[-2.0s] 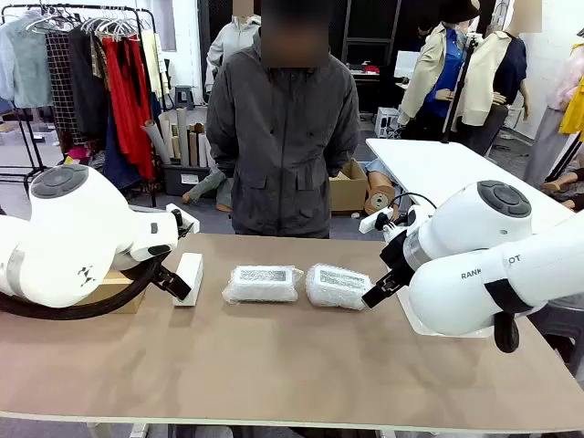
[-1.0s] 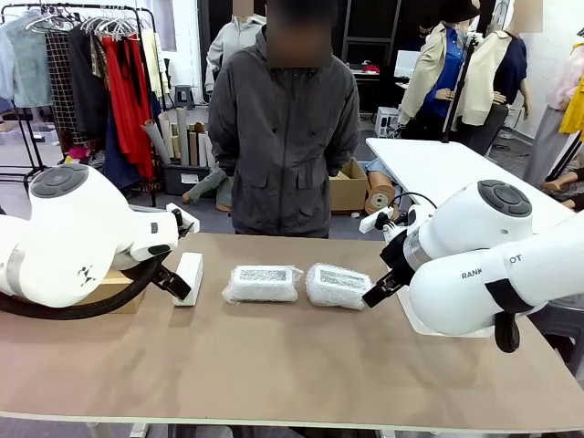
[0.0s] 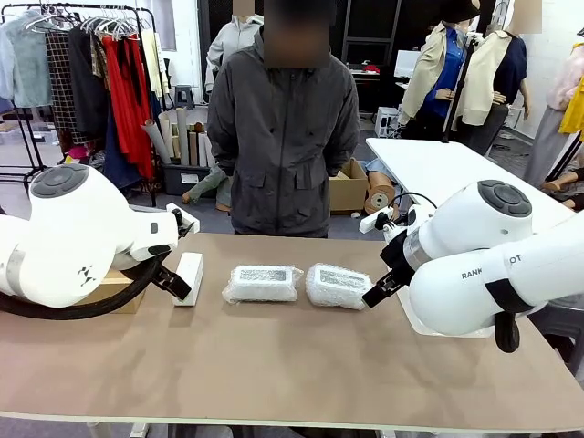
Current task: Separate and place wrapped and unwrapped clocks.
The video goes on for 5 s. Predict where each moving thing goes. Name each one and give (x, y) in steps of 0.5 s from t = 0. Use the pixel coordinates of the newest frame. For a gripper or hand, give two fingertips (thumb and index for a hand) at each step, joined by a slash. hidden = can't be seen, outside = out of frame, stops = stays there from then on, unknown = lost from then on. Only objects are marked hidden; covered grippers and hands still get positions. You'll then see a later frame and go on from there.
robot's left gripper: (184, 297)/(155, 277) (193, 309)/(166, 288) (185, 278)/(168, 255) (177, 244)/(178, 215) (173, 232)/(178, 205) (175, 233)/(179, 206) (164, 222)/(174, 197) (142, 203)/(157, 178) (132, 184)/(143, 163) (129, 176)/(141, 156) (125, 180)/(138, 161)
robot's right gripper: (395, 282)/(367, 302) (390, 285)/(362, 305) (369, 280)/(346, 302) (366, 239)/(356, 261) (373, 218)/(367, 239) (369, 222)/(363, 243) (380, 203)/(387, 227) (402, 173)/(410, 193) (425, 156)/(433, 173) (435, 160)/(445, 177) (436, 165)/(446, 181)

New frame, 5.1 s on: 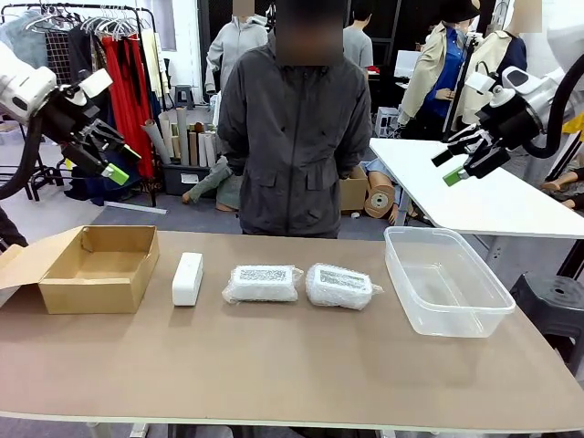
hand on the left: outside (246, 235)/(240, 240) (248, 234)/(242, 238) (253, 218)/(246, 226) (272, 227)/(265, 243) (273, 228)/(263, 245) (267, 228)/(257, 245) (263, 228)/(253, 245) stops
robot's left gripper: (125, 180)/(138, 161) (125, 180)/(138, 161) (125, 180)/(138, 161) (125, 180)/(138, 161) (125, 180)/(138, 161) (125, 180)/(138, 161) (125, 180)/(138, 161) (125, 180)/(138, 161) (125, 180)/(138, 161) (125, 180)/(138, 161) (155, 191)/(167, 173)

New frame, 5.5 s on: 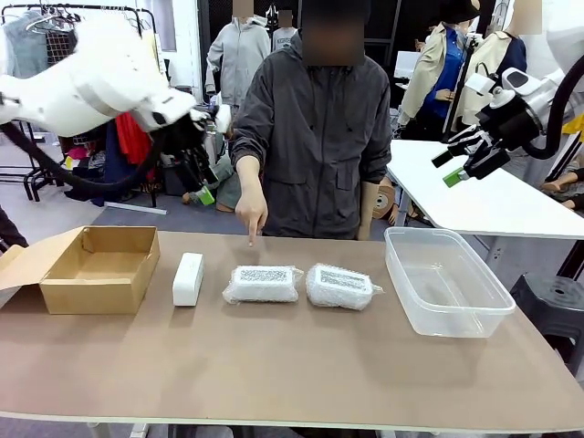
hand on the left: (260, 229)/(251, 245) (265, 228)/(256, 244) (270, 227)/(260, 241) (271, 226)/(262, 238) (273, 224)/(265, 237) (275, 224)/(266, 237) outside outside outside outside outside
robot's left gripper: (210, 201)/(215, 181) (229, 217)/(235, 198) (234, 216)/(241, 198) (242, 232)/(249, 214) (256, 247)/(264, 230) (267, 260)/(271, 243) (268, 273)/(270, 255) (269, 286)/(271, 267) (265, 292)/(267, 273) (261, 296)/(263, 276) (259, 290)/(261, 274)

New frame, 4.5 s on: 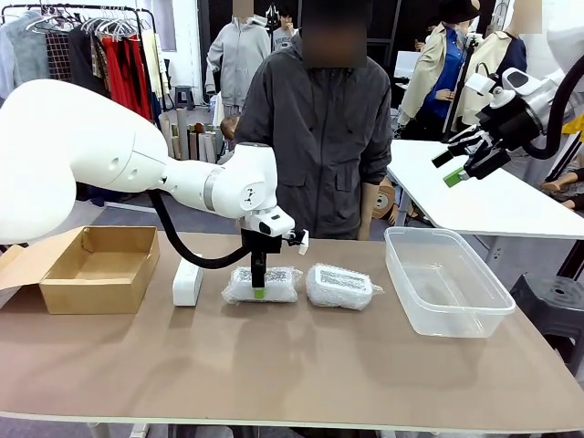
bubble-wrapped white clock: (263, 285) (261, 274) (260, 250) (252, 207) (251, 154) (254, 147) (254, 150) (247, 152) (215, 165) (172, 184) (127, 207)
robot's left gripper: (261, 296)/(263, 276) (259, 290)/(261, 274) (257, 259)/(258, 244) (250, 213)/(250, 198) (249, 162)/(250, 146) (252, 160)/(253, 143) (252, 161)/(253, 144) (251, 162)/(251, 145) (235, 166)/(222, 151) (180, 199)/(155, 186) (144, 212)/(116, 200)

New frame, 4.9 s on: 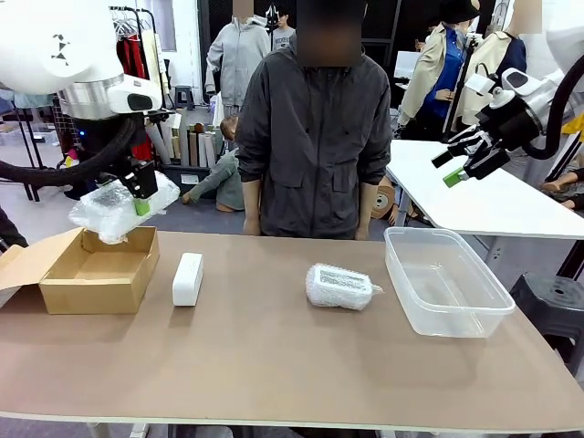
bubble-wrapped white clock: (125, 206) (135, 211) (95, 205) (70, 212) (72, 216) (73, 219) (75, 227) (80, 236) (86, 243) (90, 250) (87, 255)
robot's left gripper: (143, 211)/(115, 199) (152, 217)/(125, 204) (119, 208)/(85, 201) (90, 213)/(55, 208) (93, 217)/(59, 215) (93, 218)/(59, 216) (95, 229)/(61, 227) (97, 238)/(64, 237) (103, 246)/(71, 244) (109, 252)/(78, 250) (107, 258)/(76, 255)

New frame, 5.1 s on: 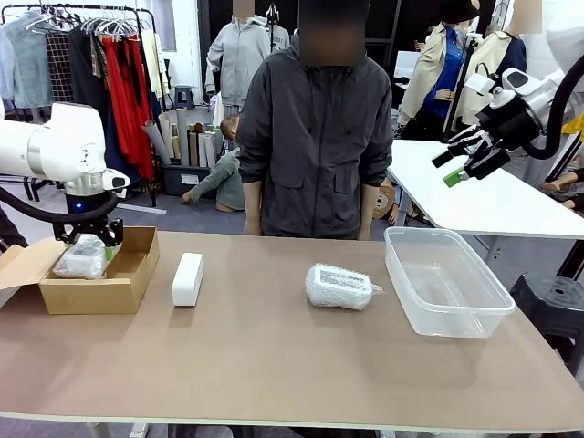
robot's left gripper: (107, 259)/(76, 256) (107, 263)/(77, 260) (106, 267)/(76, 263) (109, 266)/(75, 262) (114, 260)/(77, 255) (117, 244)/(78, 240) (115, 238)/(77, 234) (115, 239)/(77, 235) (120, 227)/(92, 220) (95, 203)/(91, 187) (113, 169)/(120, 147)

